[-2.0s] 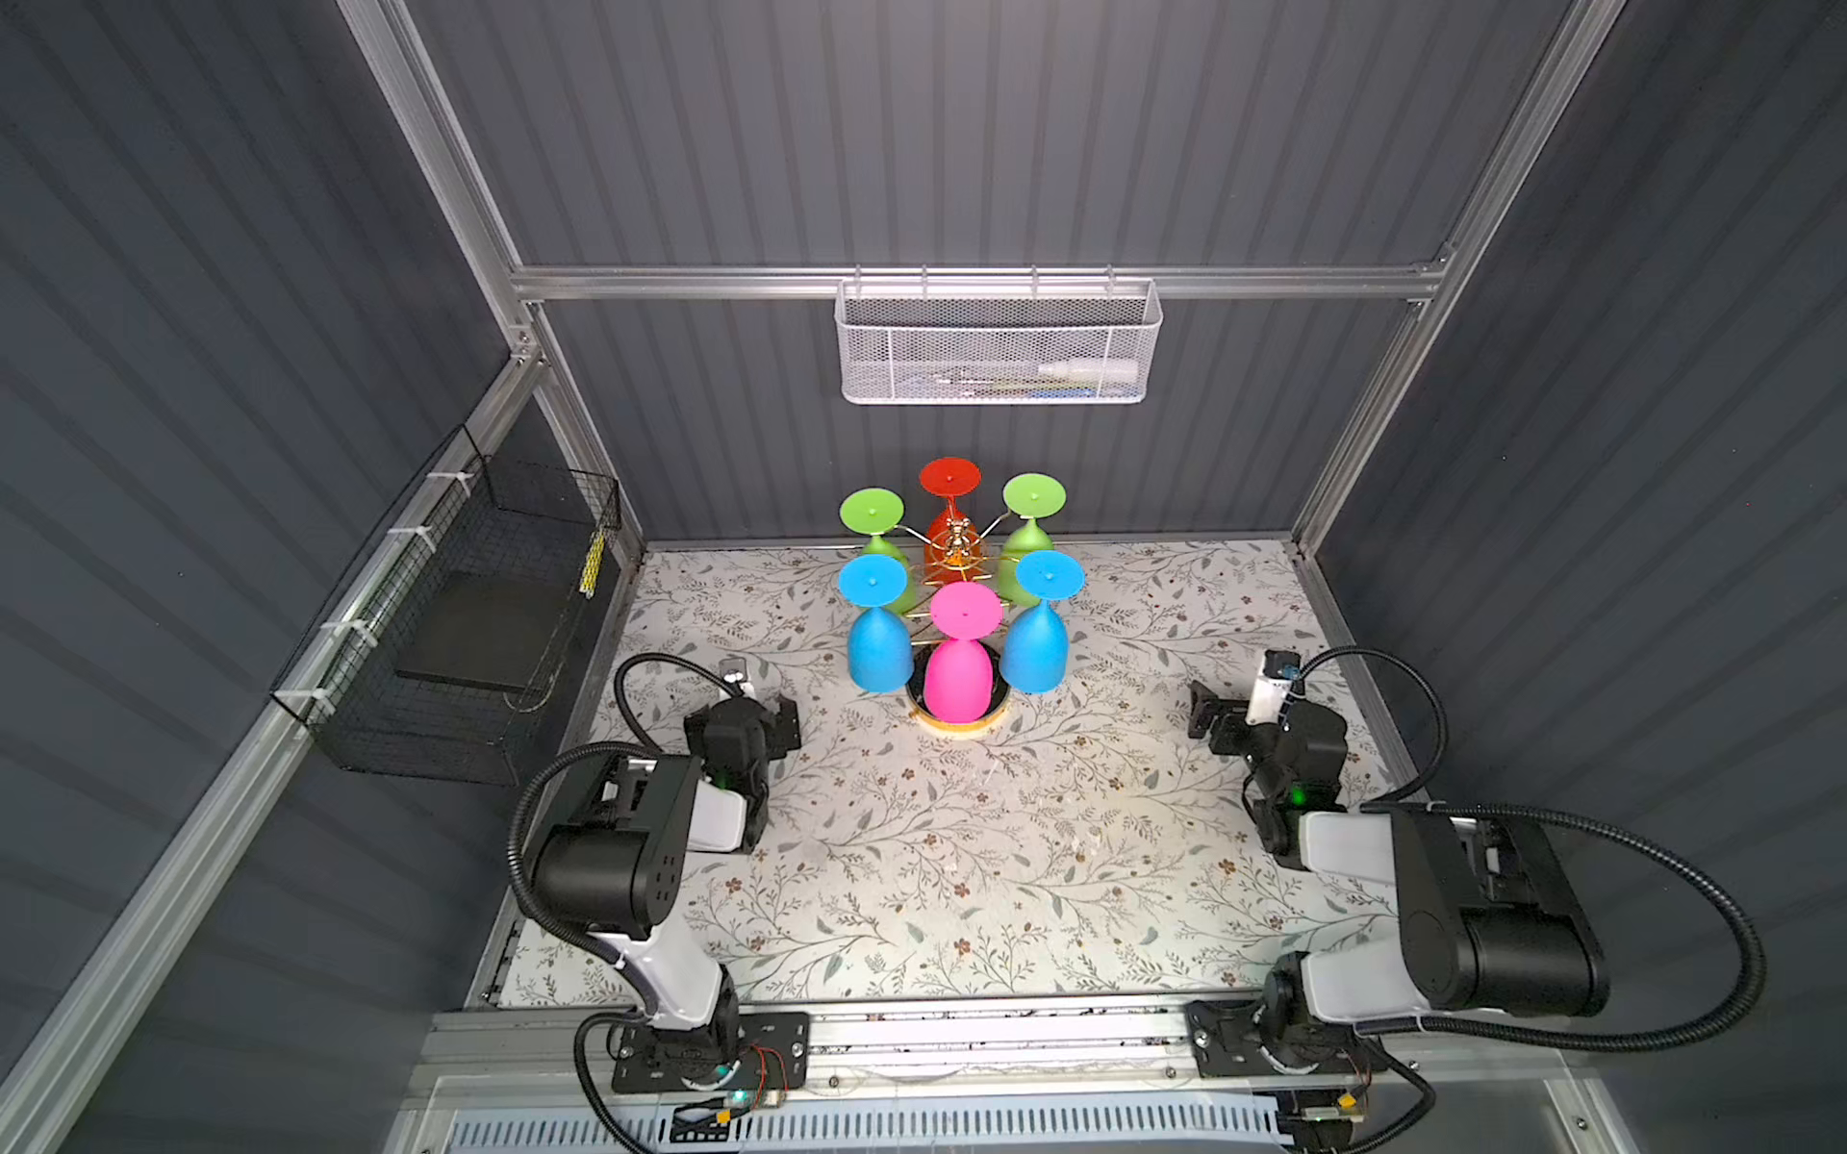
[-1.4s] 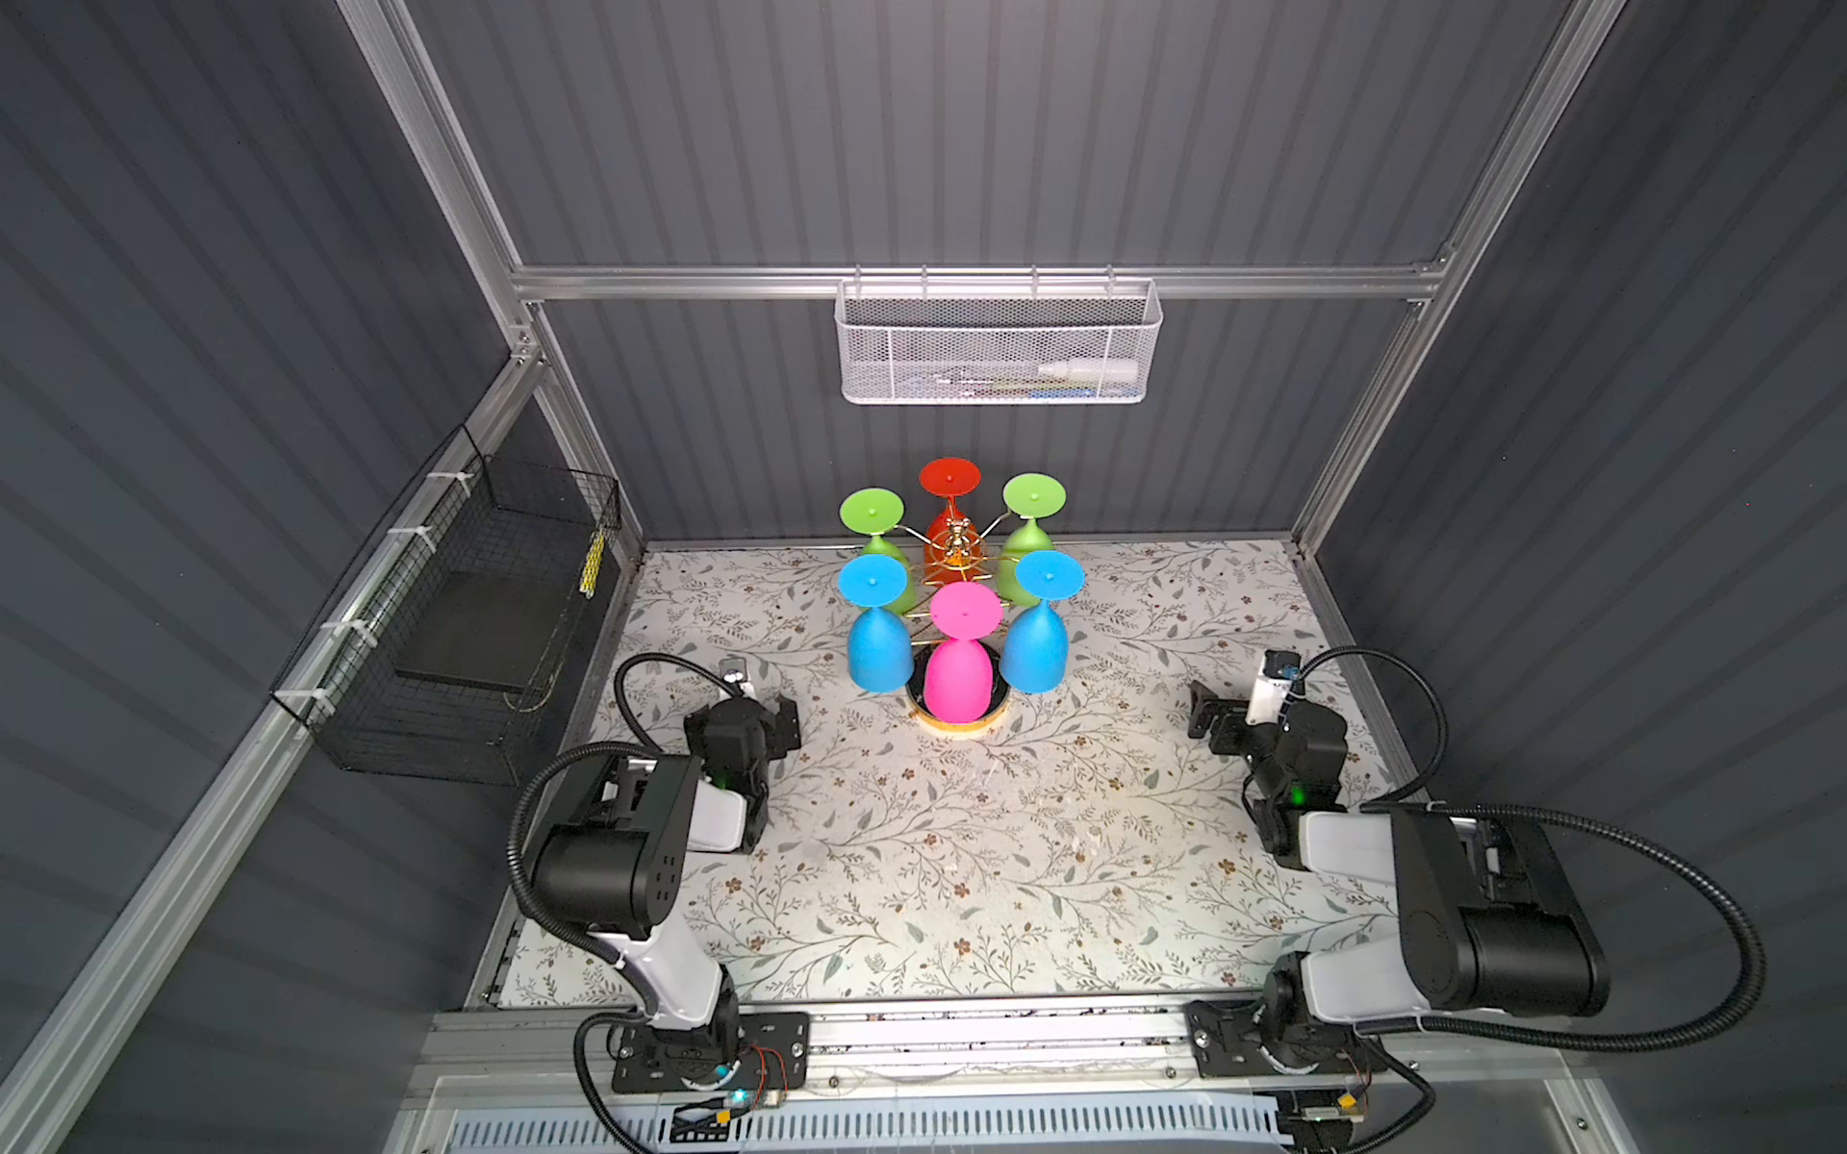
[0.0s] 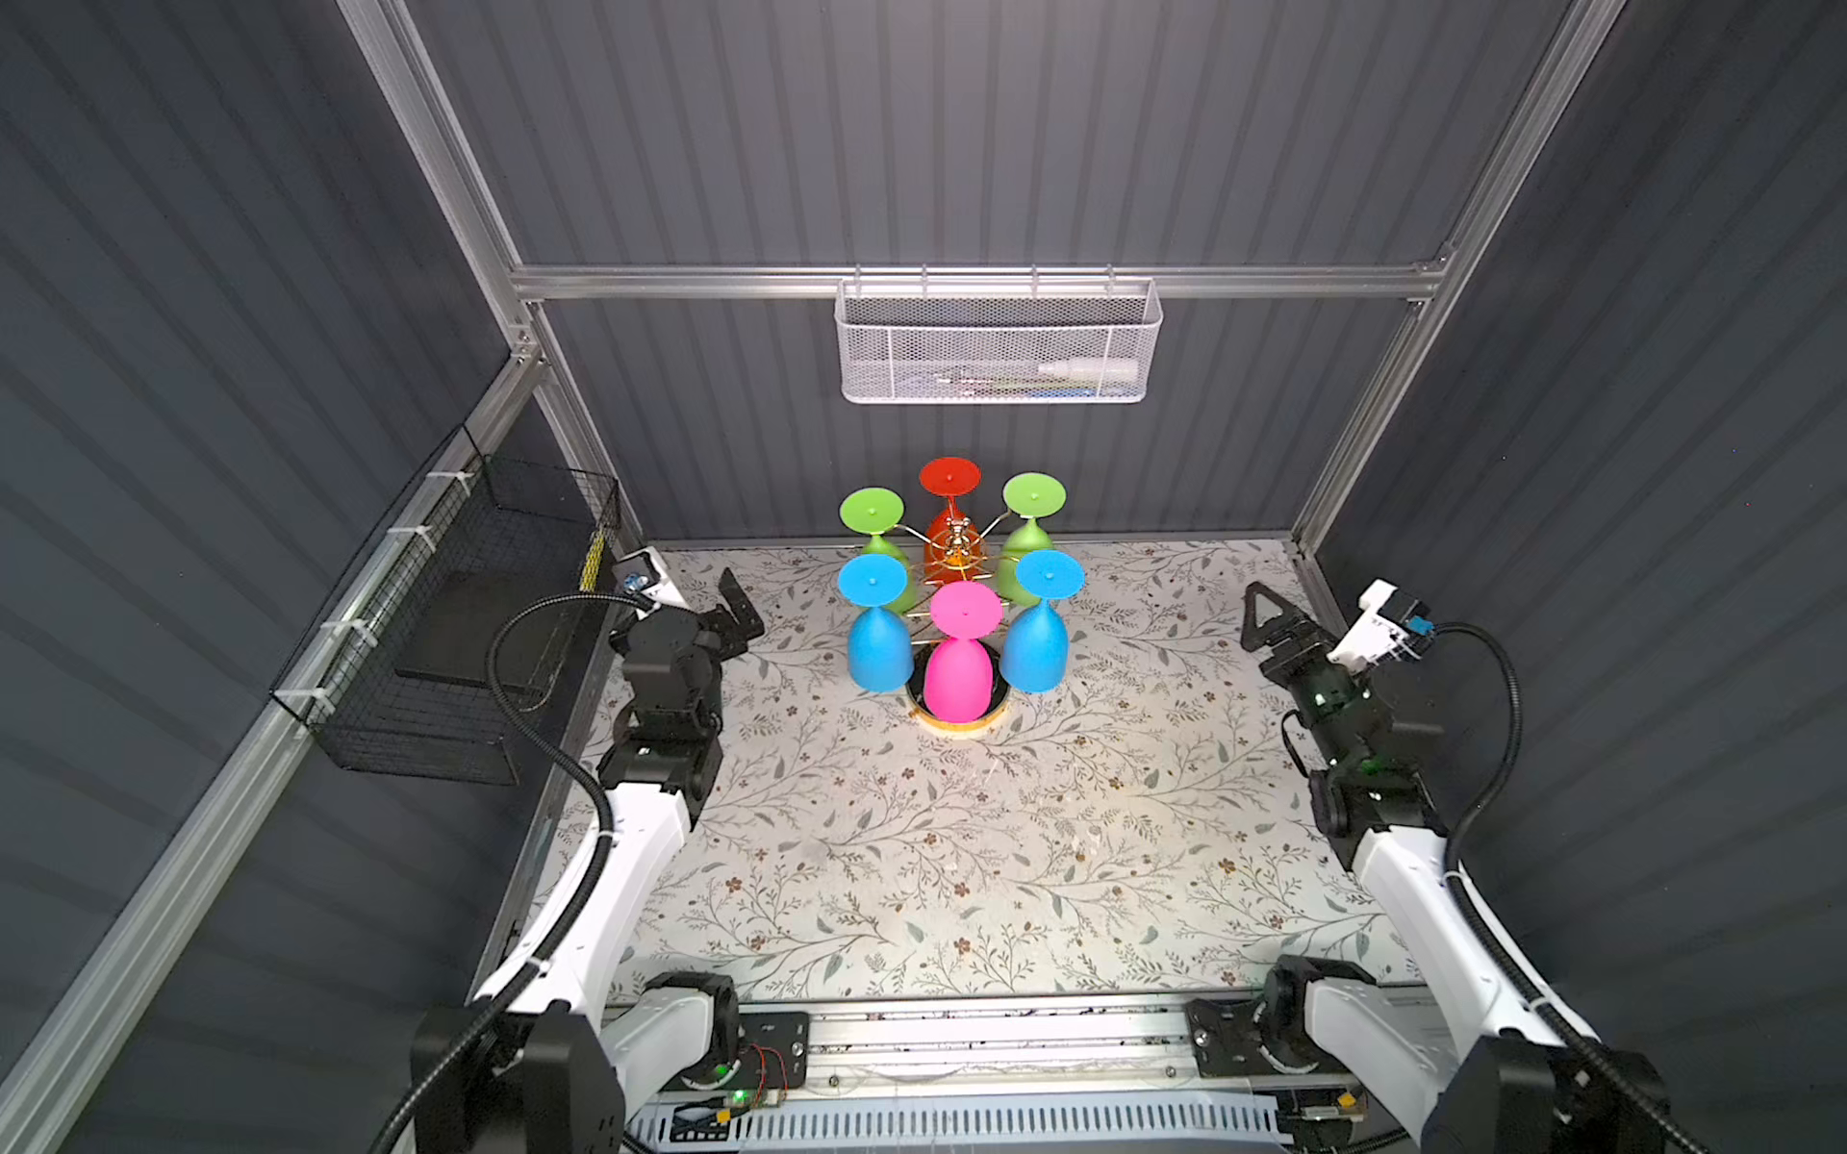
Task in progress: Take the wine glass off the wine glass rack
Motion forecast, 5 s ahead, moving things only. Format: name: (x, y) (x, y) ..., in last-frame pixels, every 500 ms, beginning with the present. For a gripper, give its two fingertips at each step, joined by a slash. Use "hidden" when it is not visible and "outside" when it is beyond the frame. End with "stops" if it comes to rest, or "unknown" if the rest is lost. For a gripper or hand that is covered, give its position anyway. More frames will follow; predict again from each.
blue wine glass: (1039, 629) (1039, 629) (1039, 629) (1039, 629) (1042, 609) (1056, 606) (1048, 589) (1034, 578) stops
robot's left gripper: (650, 604)/(727, 575) (663, 583)/(741, 558) (680, 578)/(757, 561) stops
robot's right gripper: (1255, 586)/(1298, 610) (1150, 586)/(1165, 598) (1070, 568)/(1081, 582) (1063, 576)/(1068, 584) (1063, 580)/(1065, 584) (1068, 577)/(1069, 580) (1071, 568)/(1071, 569) (1055, 560)/(1055, 560) (1041, 549)/(1041, 550) stops

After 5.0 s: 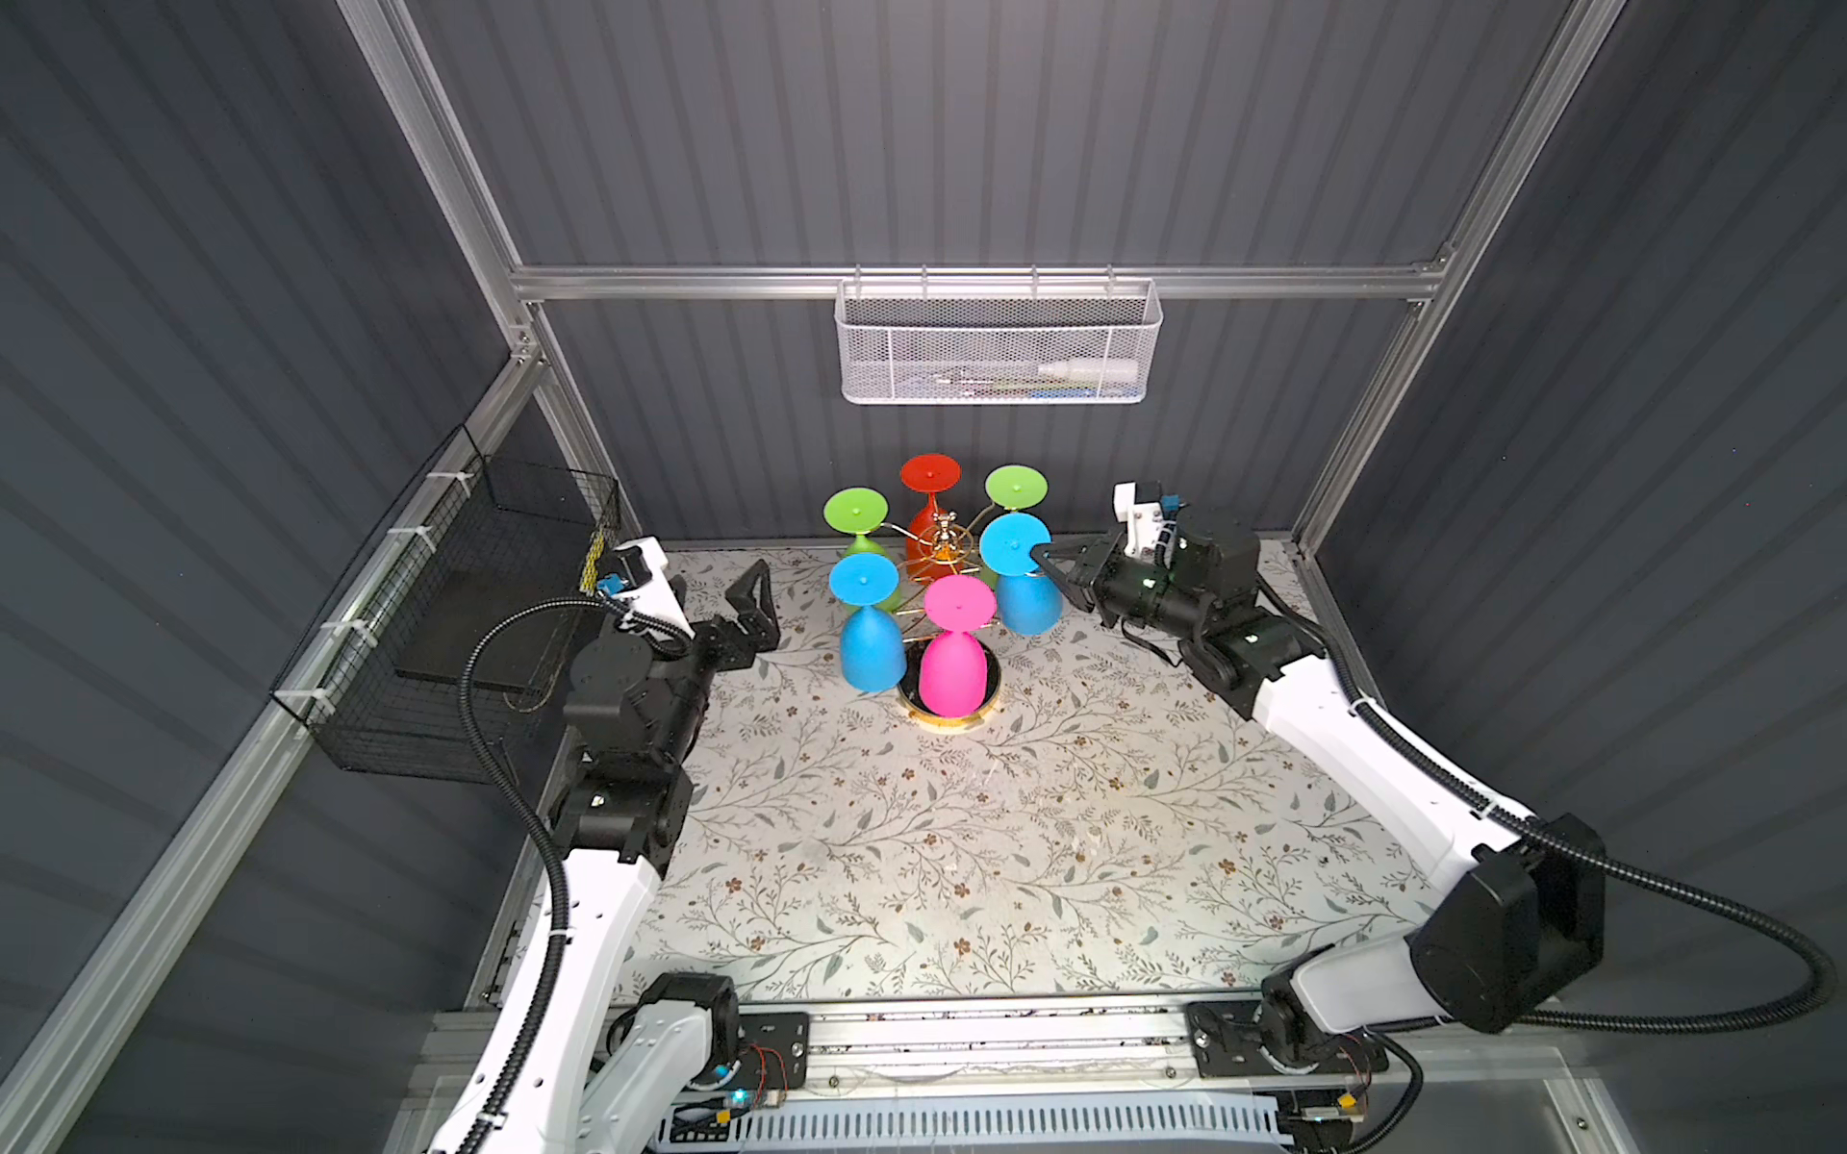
blue wine glass: (1022, 577) (1019, 577) (1022, 583) (1035, 593) (1085, 617) (1123, 589) (1091, 594) (1079, 598) (1078, 587) stops
robot's left gripper: (685, 579)/(762, 566) (683, 579)/(761, 565) (682, 579)/(761, 566) (682, 579)/(761, 566) (709, 570)/(779, 561) (887, 543)/(915, 565) (1002, 583)/(1015, 612) (1058, 591)/(1063, 618) (1067, 607)/(1067, 608) (1078, 580)/(1078, 581) (1080, 588)/(1081, 588)
robot's right gripper: (1033, 549)/(1033, 549) (1025, 551)/(1025, 552) (1016, 558)/(1016, 558) (1033, 570)/(1033, 571) (1094, 604)/(1095, 604) (1137, 601)/(1138, 600) (1110, 611)/(1110, 611) (1094, 618)/(1094, 618) (1094, 615)/(1094, 615) (1131, 646)/(1191, 610) (1093, 635)/(1164, 587)

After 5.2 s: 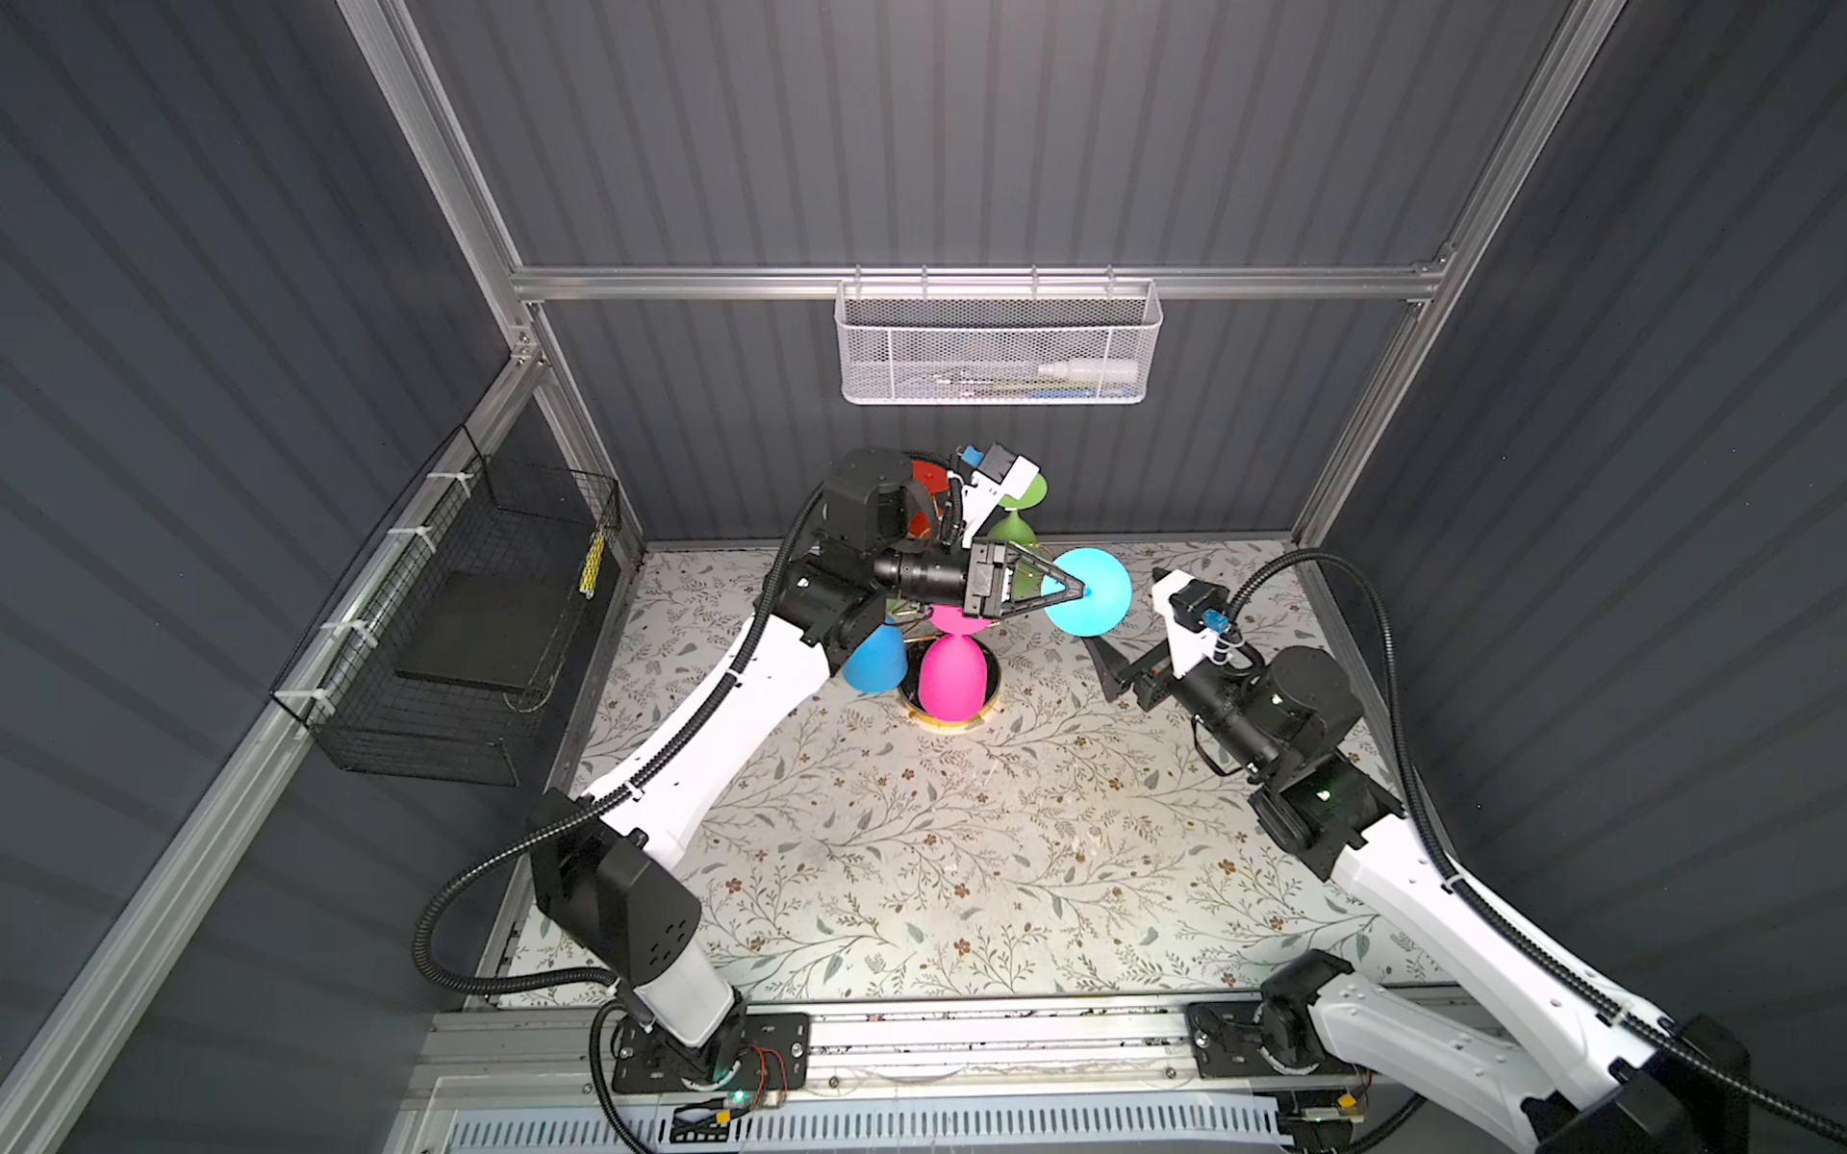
blue wine glass: (1088, 591) (1085, 589) (1087, 587) (1091, 584) (1096, 591) (1131, 609) (1151, 635) (1154, 655) (1142, 659) (1131, 664) (1121, 666)
robot's left gripper: (1081, 591)/(1081, 591) (1080, 587)/(1080, 587) (1081, 586)/(1081, 586) (1080, 578)/(1080, 578) (1072, 571)/(1076, 570) (1033, 550)/(1055, 561) (1017, 531)/(1045, 567) (1046, 544)/(1061, 587) (1075, 562)/(1083, 605) stops
robot's right gripper: (1081, 622)/(1153, 570) (1054, 597)/(1122, 541) (1044, 599)/(1103, 545) (1050, 598)/(1100, 551) (1056, 617)/(1103, 573) (1092, 643)/(1142, 612) (1110, 655)/(1160, 633) (1105, 669)/(1155, 652) (1096, 675)/(1144, 659) (1084, 680)/(1130, 664) (1073, 681)/(1119, 666)

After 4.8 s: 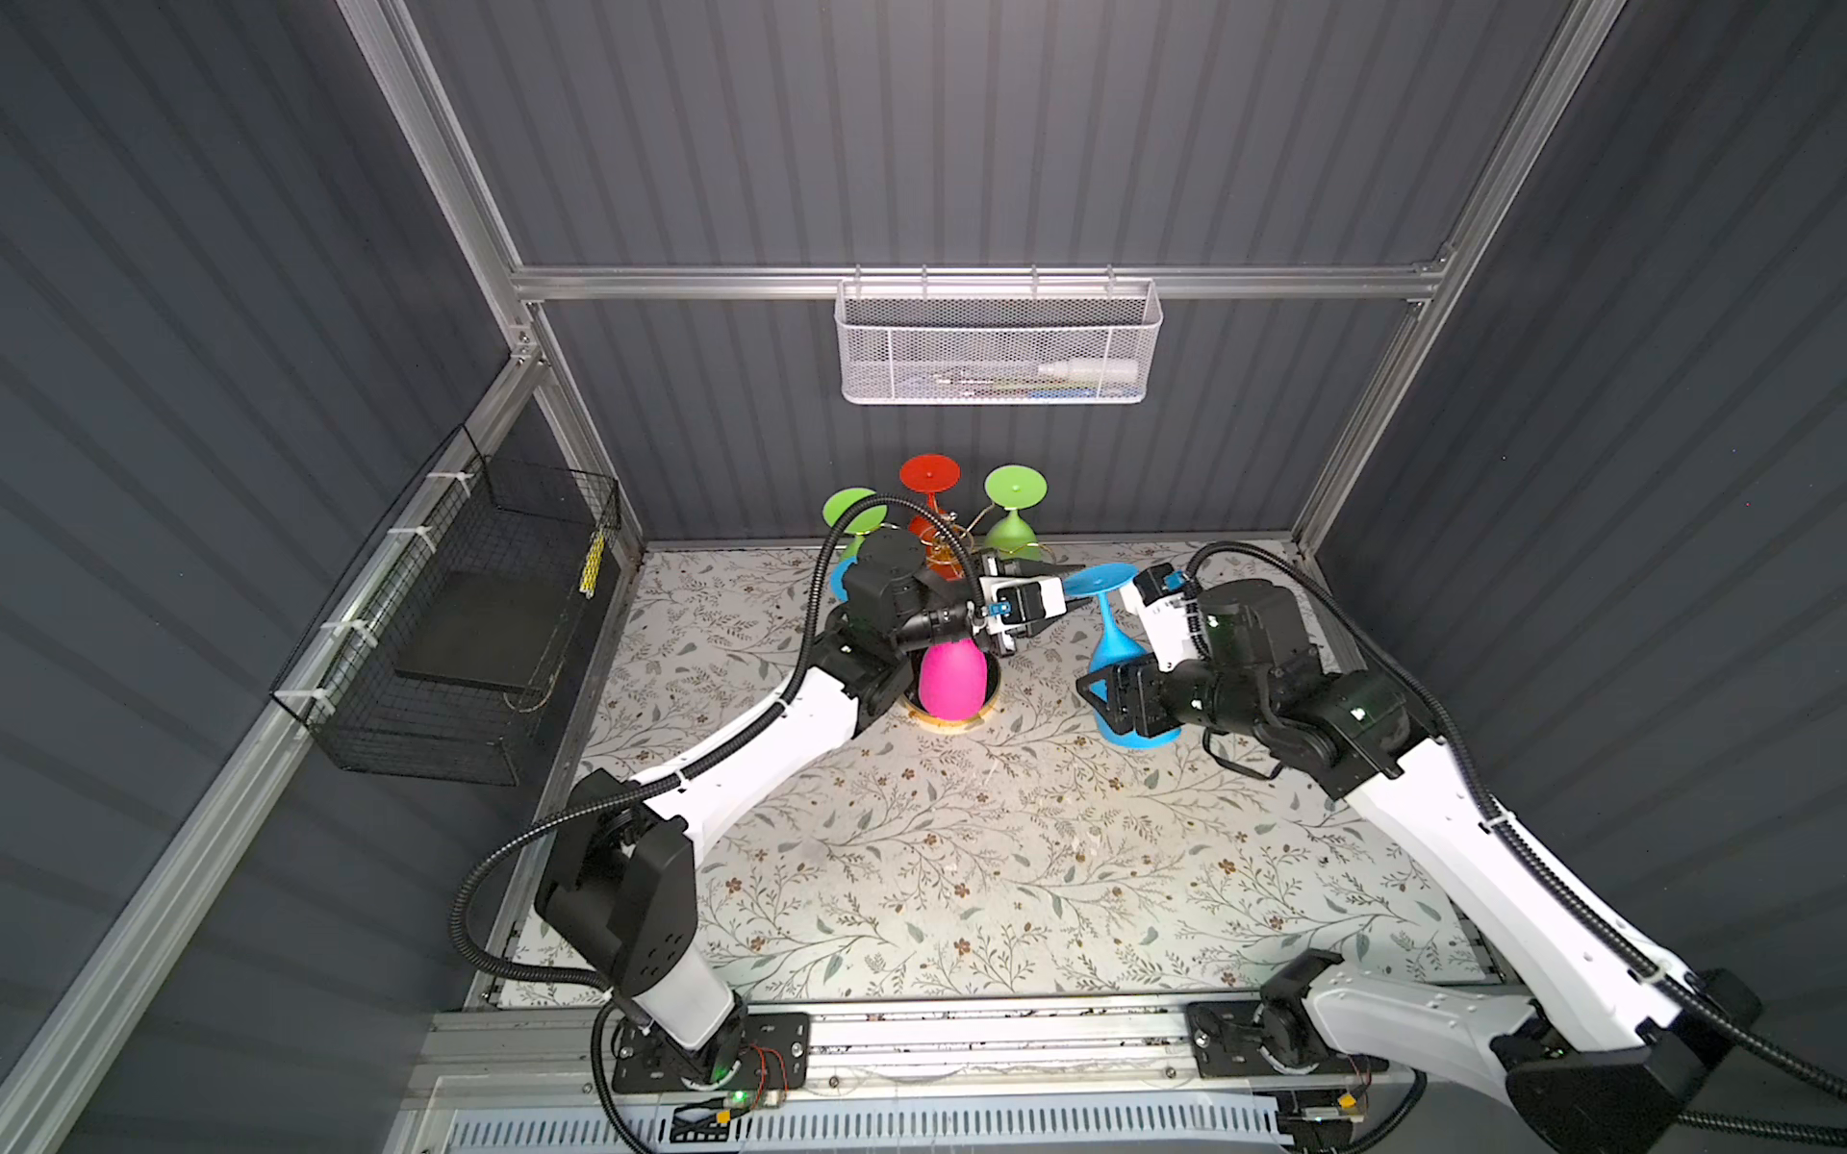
blue wine glass: (1123, 666) (1118, 666) (1117, 666) (1108, 621) (1060, 555) (1074, 565) (1074, 562) (1074, 560) (1074, 557) (1106, 559) (1200, 586)
robot's left gripper: (1085, 568)/(1090, 598) (1088, 580)/(1089, 584) (1084, 585)/(1085, 587) (1047, 553)/(1049, 555) (982, 528)/(984, 529) (992, 536)/(994, 537) (991, 532)/(992, 532) (990, 531)/(991, 532) (979, 523)/(985, 526) (923, 509)/(984, 536) (781, 520)/(872, 533)
robot's right gripper: (1077, 680)/(1123, 665) (1072, 677)/(1118, 662) (1068, 677)/(1126, 659) (1120, 649)/(1181, 631) (1184, 638)/(1216, 636) (1159, 612)/(1181, 612) (1121, 588)/(1138, 587) (1109, 577)/(1114, 577) (1115, 570)/(1115, 570) (1157, 569)/(1157, 569) (1251, 596)/(1252, 596)

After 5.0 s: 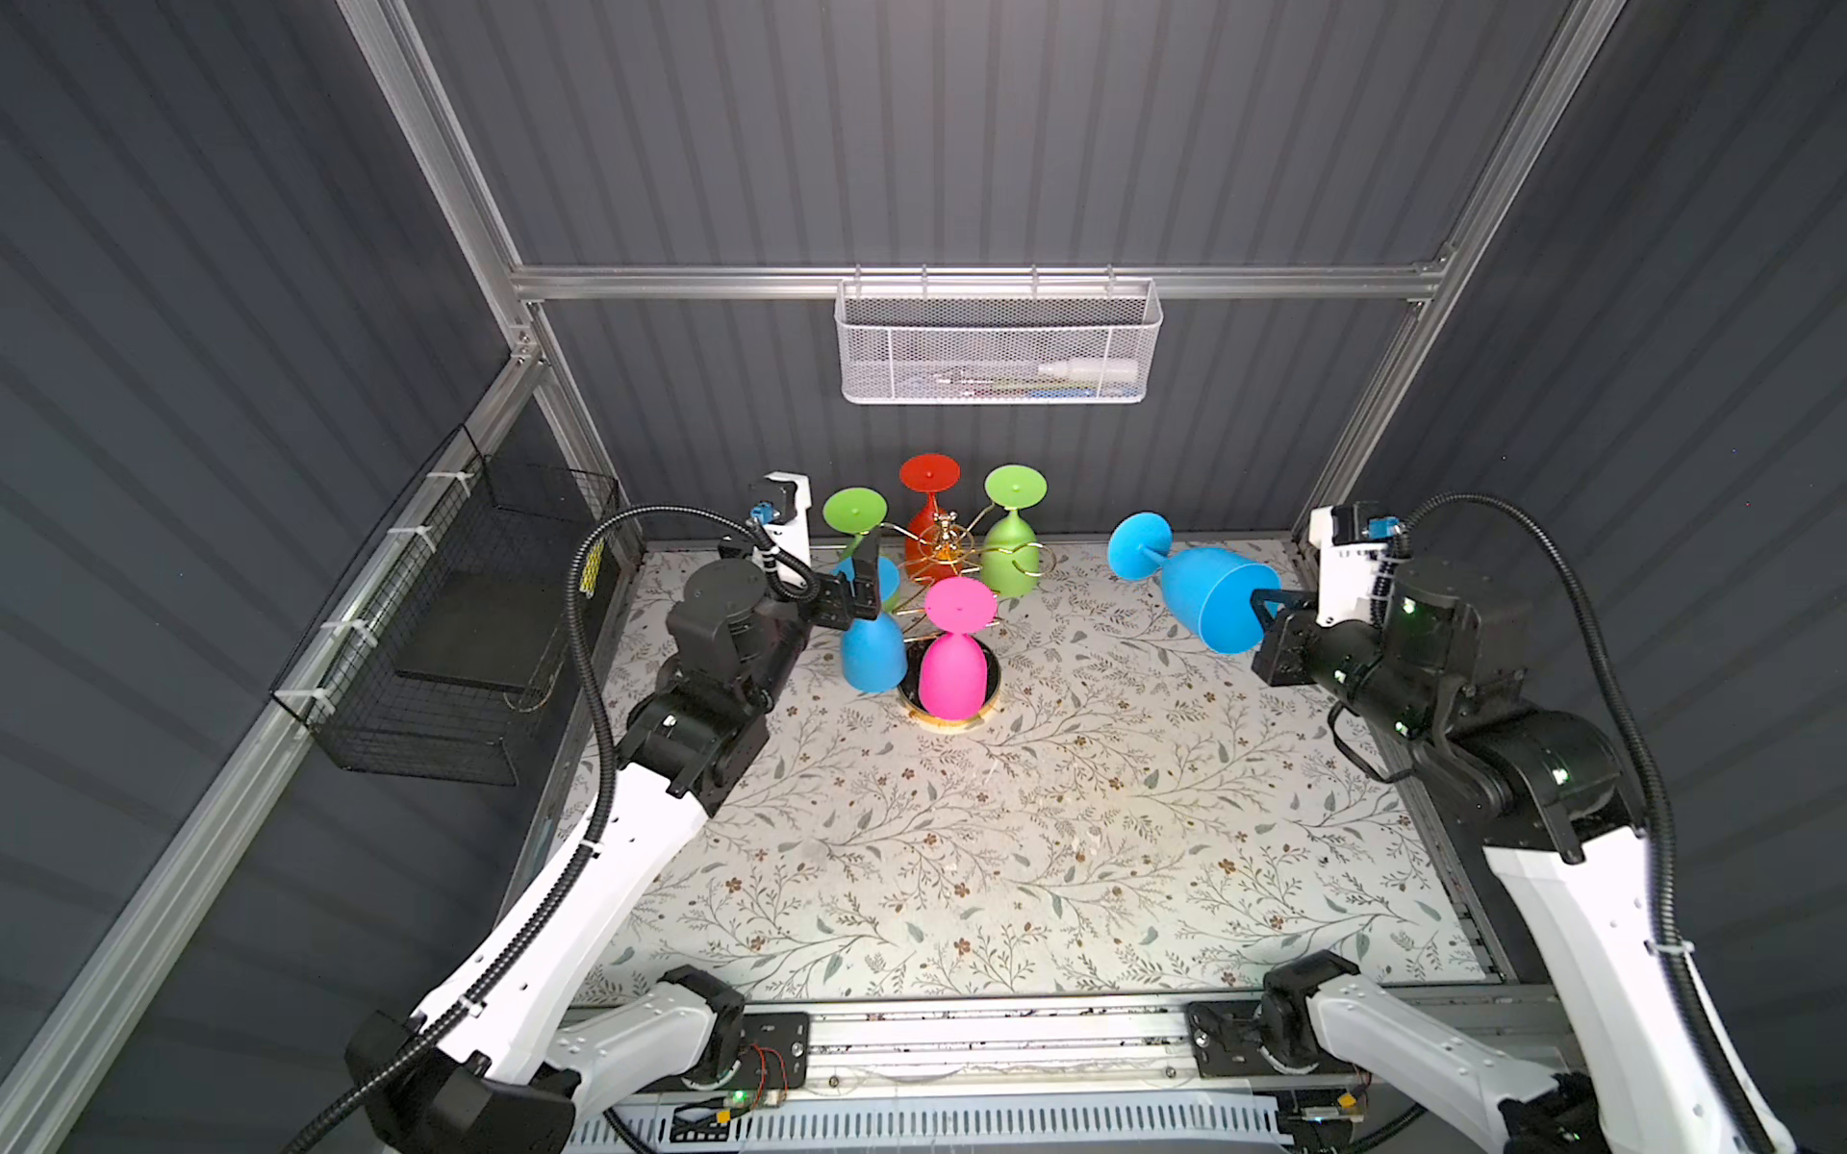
blue wine glass: (1204, 586) (1143, 589) (1120, 568) (1105, 603) (1105, 617) stops
robot's left gripper: (788, 519)/(878, 533) (749, 538)/(843, 553) (716, 558)/(813, 576) (715, 571)/(809, 590) (707, 572)/(803, 589) (704, 573)/(800, 589) (701, 576)/(797, 591) (691, 578)/(787, 588) (710, 580)/(803, 594) stops
robot's right gripper: (1250, 594)/(1251, 594) (1185, 581)/(1186, 581) (1154, 557)/(1154, 557) (1137, 585)/(1137, 585) (1133, 600)/(1134, 600) (1129, 601)/(1136, 599) (1110, 592)/(1143, 585) (1129, 554)/(1176, 555) (1050, 605)/(1077, 610) (986, 607)/(1005, 616) (988, 596)/(1007, 605)

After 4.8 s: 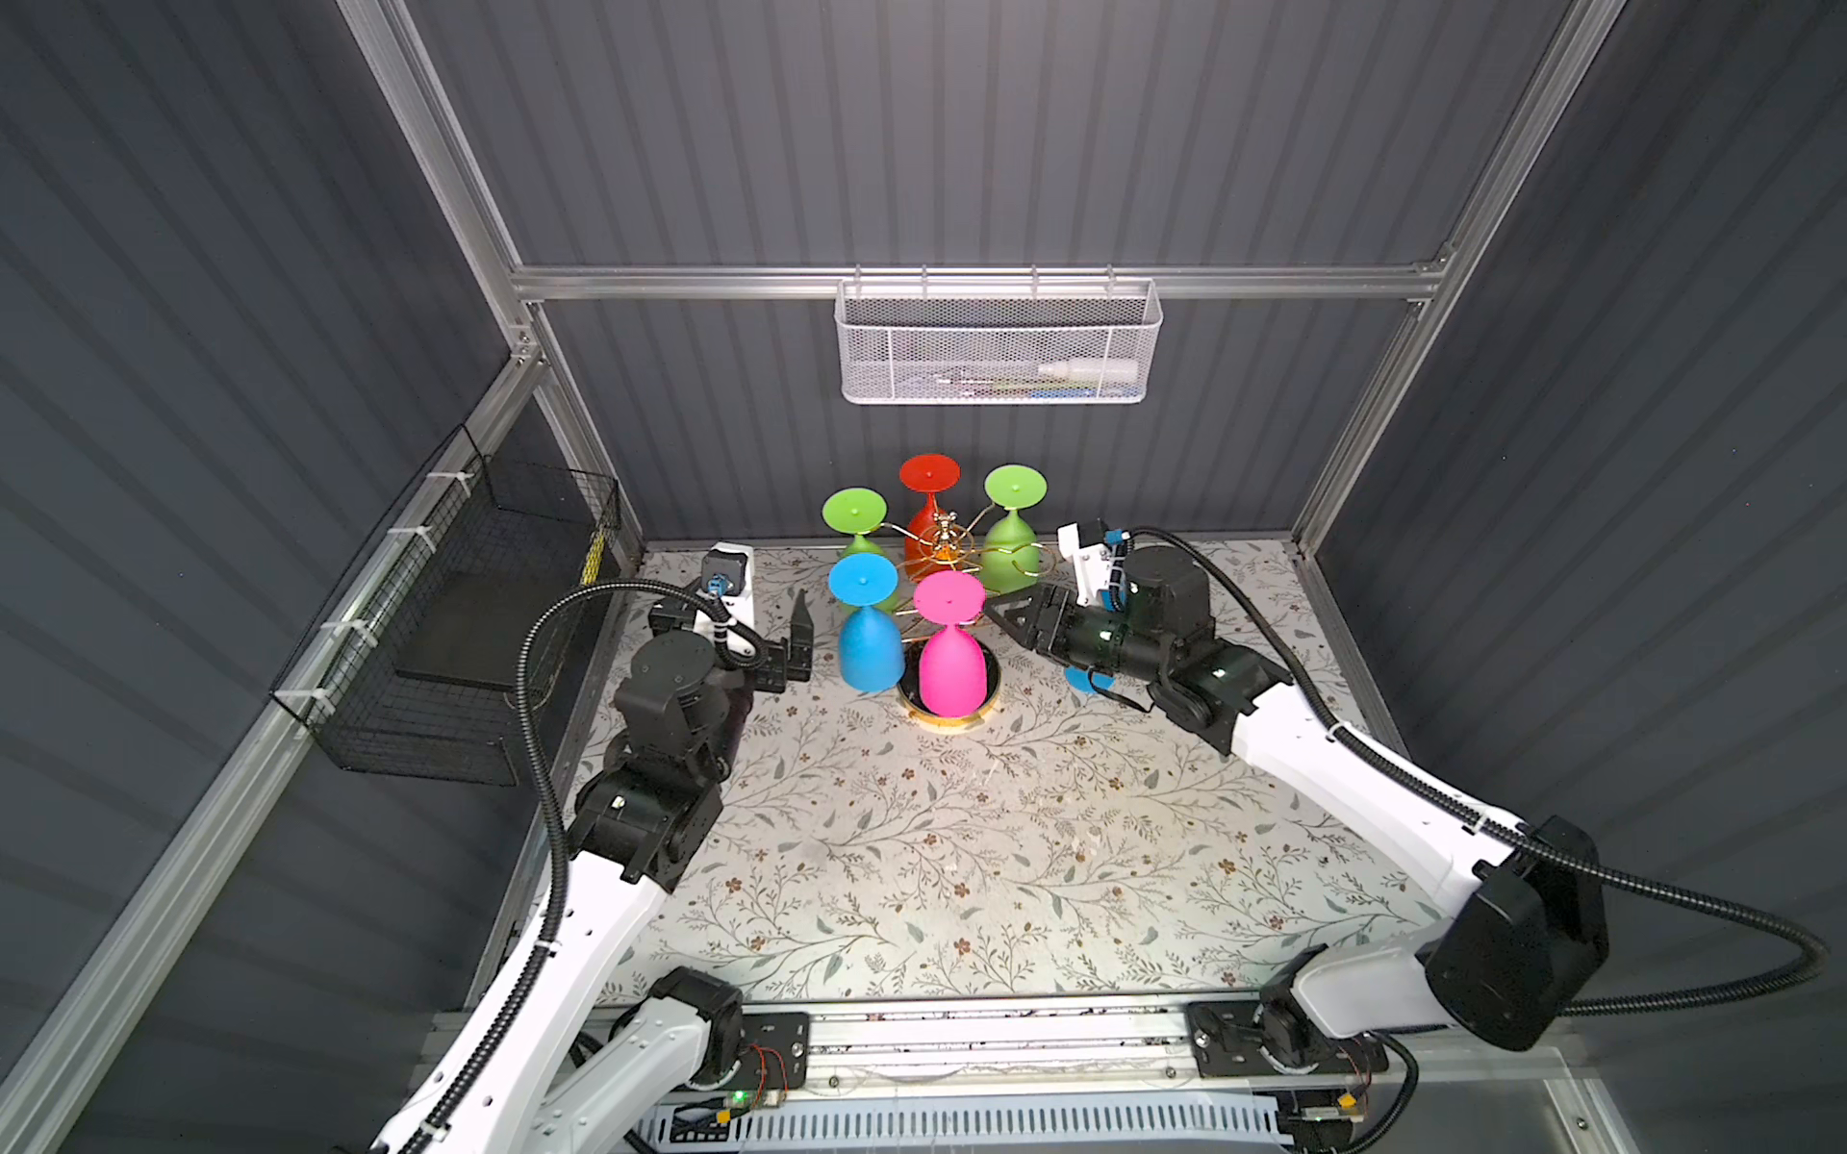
pink wine glass: (952, 649) (945, 647) (942, 645) (946, 645) (951, 646) (956, 644) (966, 636) (969, 628) (964, 622) stops
robot's right gripper: (984, 601)/(1002, 610) (986, 591)/(1005, 600) (957, 589)/(976, 600) (961, 587)/(972, 593) (972, 582)/(980, 587) (980, 586)/(984, 588) (986, 581)/(989, 582) (985, 580)/(985, 581) (987, 570)/(987, 570) stops

